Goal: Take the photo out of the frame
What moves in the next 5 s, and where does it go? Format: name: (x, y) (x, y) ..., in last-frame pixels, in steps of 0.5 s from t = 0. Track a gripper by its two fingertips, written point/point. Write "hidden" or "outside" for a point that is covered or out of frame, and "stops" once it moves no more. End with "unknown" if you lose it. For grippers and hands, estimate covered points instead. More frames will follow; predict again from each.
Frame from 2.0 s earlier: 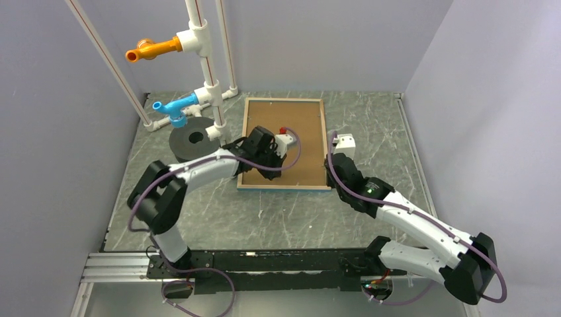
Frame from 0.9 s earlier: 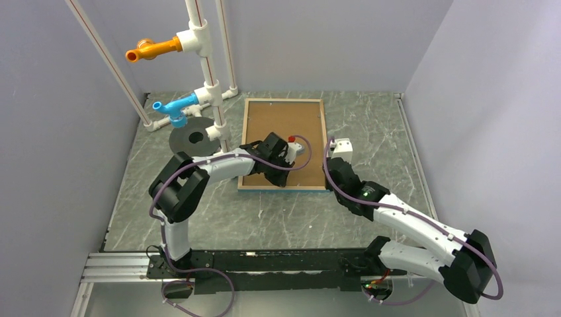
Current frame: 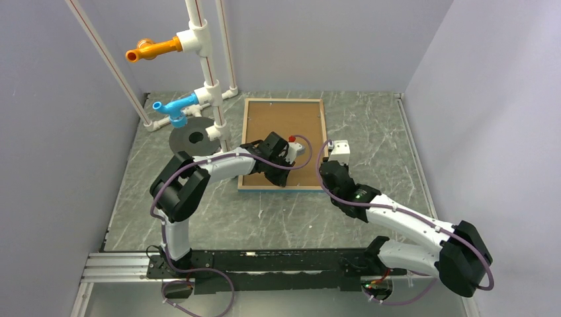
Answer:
robot's right gripper: (328, 170)/(333, 169) (321, 167)/(327, 167) (324, 167)/(330, 167) (330, 172)/(336, 171) (328, 170)/(334, 170) (327, 167)/(332, 167) (331, 155)/(337, 155) (323, 133)/(328, 134) (319, 123)/(324, 123) (321, 119)/(326, 119) (320, 115)/(325, 116)

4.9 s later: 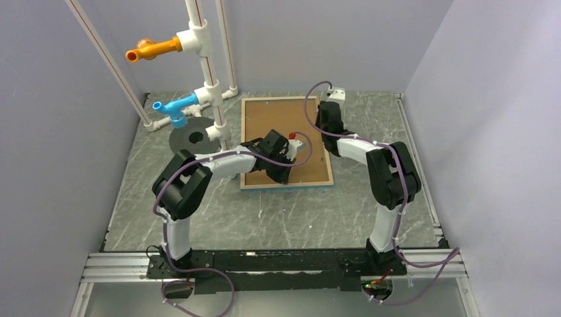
wooden picture frame: (284, 141) (283, 139) (282, 137) (282, 137) (283, 143) (285, 161) (286, 167) stops
robot's left gripper: (288, 183)/(288, 183) (287, 187)/(287, 187) (285, 191)/(288, 193) (300, 166)/(308, 169) (304, 182)/(310, 185) (302, 207)/(309, 209) (303, 212)/(309, 214) (303, 212)/(308, 214) (303, 212)/(308, 214) (303, 212)/(308, 214) (298, 211)/(306, 215)
robot's right gripper: (321, 116)/(325, 116) (316, 110)/(320, 110) (324, 132)/(329, 132) (338, 136)/(343, 137) (336, 136)/(341, 137) (331, 138)/(335, 139) (330, 143)/(334, 143) (328, 140)/(333, 141) (327, 139)/(332, 140) (325, 140)/(329, 141) (334, 130)/(339, 131)

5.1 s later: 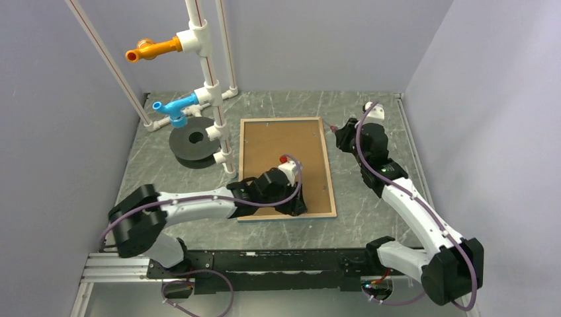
wooden picture frame: (284, 167) (284, 167) (284, 167) (284, 167) (284, 167) (287, 167) (290, 166) (301, 172) (315, 180) (323, 184) (323, 184)
red-handled screwdriver: (334, 129) (310, 159) (304, 164) (319, 160) (323, 162) (328, 159) (333, 157) hidden hidden hidden hidden
robot's left gripper: (298, 206)/(307, 210) (252, 222)/(264, 218) (265, 227)/(282, 211) (275, 227)/(289, 213) (278, 227)/(293, 213) (269, 231)/(282, 214) (277, 220)/(281, 214) (278, 215)/(283, 210) stops
robot's right gripper: (337, 132)/(342, 133) (317, 158)/(321, 158) (309, 165)/(314, 164) (326, 163)/(331, 162) (327, 165)/(333, 164) (328, 165)/(333, 164) (334, 163)/(340, 163) (342, 162)/(348, 162) (345, 161)/(350, 162) (358, 153)/(363, 155) (351, 145)/(356, 146)

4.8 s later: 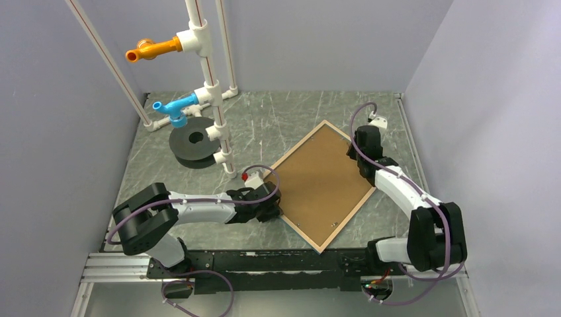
red-handled screwdriver: hidden (347, 143) (343, 143) (341, 140) (339, 142) (332, 145) (327, 146) (328, 145) hidden hidden hidden
robot's left gripper: (276, 215)/(280, 212) (276, 215)/(281, 212) (276, 214)/(281, 212) (272, 207)/(277, 206) (262, 193)/(267, 193) (254, 198)/(265, 199) (256, 204)/(268, 204) (260, 205)/(267, 205) stops
robot's right gripper: (353, 146)/(357, 148) (349, 142)/(353, 143) (344, 143)/(348, 144) (347, 135)/(352, 136) (343, 145)/(347, 147) (335, 146)/(339, 147) stops

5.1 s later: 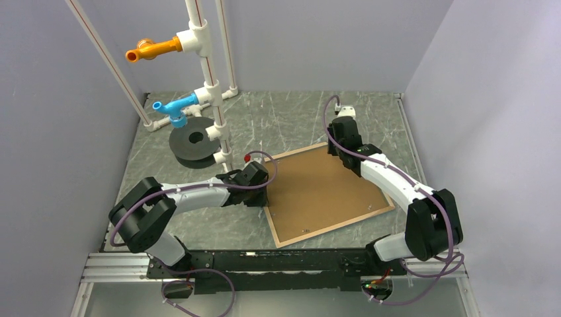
wooden picture frame: (323, 189) (323, 189) (323, 189) (323, 189) (323, 189) (324, 188) (326, 186) (327, 185) (328, 184) (334, 181) (336, 181)
red-handled screwdriver: hidden hidden hidden hidden hidden hidden hidden hidden (321, 151) (314, 163) (315, 160)
robot's left gripper: (263, 204)/(267, 203) (263, 203)/(268, 203) (263, 203)/(267, 203) (263, 203)/(267, 203) (263, 203)/(267, 202) (263, 203)/(267, 202) (264, 200)/(268, 200) (261, 190)/(273, 192) (260, 207)/(280, 209) (279, 206)/(292, 206) (282, 205)/(287, 205)
robot's right gripper: (332, 144)/(337, 144) (331, 147)/(337, 147) (334, 146)/(339, 146) (334, 149)/(339, 149) (334, 151)/(340, 151) (336, 156)/(341, 156) (333, 151)/(338, 151) (327, 152)/(332, 151) (325, 155)/(329, 154) (316, 166)/(320, 166) (318, 164)/(322, 163)

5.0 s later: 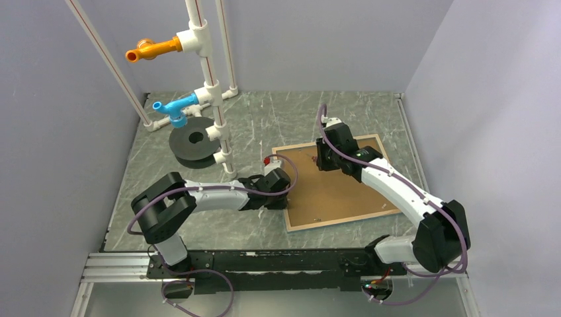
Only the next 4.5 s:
wooden picture frame: (337, 181) (319, 193) (311, 197) stops
red-handled screwdriver: (315, 159) hidden hidden hidden hidden hidden hidden (302, 161) (295, 166) (295, 166)
robot's left gripper: (281, 205)/(286, 205) (261, 210)/(265, 211) (249, 212)/(253, 213) stops
robot's right gripper: (318, 163)/(323, 162) (338, 154)/(342, 154) (339, 162)/(344, 162) (345, 173)/(350, 172) (339, 170)/(343, 170) (340, 169)/(345, 169) (335, 168)/(339, 167) (302, 168)/(306, 167) stops

